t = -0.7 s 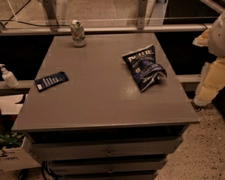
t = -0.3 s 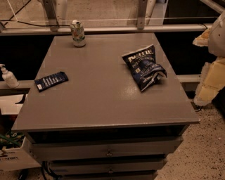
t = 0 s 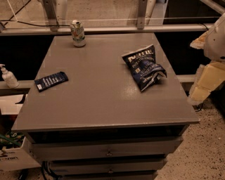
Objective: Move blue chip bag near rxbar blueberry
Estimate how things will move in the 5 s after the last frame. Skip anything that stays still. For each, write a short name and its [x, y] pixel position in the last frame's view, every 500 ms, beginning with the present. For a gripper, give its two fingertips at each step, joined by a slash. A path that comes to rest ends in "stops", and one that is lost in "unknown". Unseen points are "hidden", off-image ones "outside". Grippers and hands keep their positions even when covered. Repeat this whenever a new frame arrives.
blue chip bag: [144, 67] [144, 67] [144, 67] [144, 67] [143, 67] [139, 66] [131, 62] [112, 63] [93, 65] [83, 66] [85, 65]
robot gripper with yellow fingers: [192, 102]/[191, 45] [173, 95]/[180, 49] [158, 90]/[168, 51] [148, 86]/[158, 55] [143, 81]/[150, 59] [139, 74]/[144, 60] [130, 64]/[136, 54] [112, 64]/[117, 54] [93, 66]/[99, 55] [82, 67]/[88, 57] [85, 66]/[90, 57]

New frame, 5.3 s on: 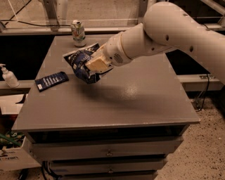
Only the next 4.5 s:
blue chip bag: [87, 64] [80, 65] [75, 67] [71, 69] [69, 69] stops
robot gripper with yellow fingers: [86, 65]/[92, 56] [79, 66]/[85, 57] [73, 69]/[80, 61] [70, 73]/[76, 65] [68, 76]/[76, 66] [68, 79]/[78, 63] [69, 79]/[84, 54] [71, 80]/[90, 45] [86, 79]/[106, 40] [104, 81]/[127, 42]

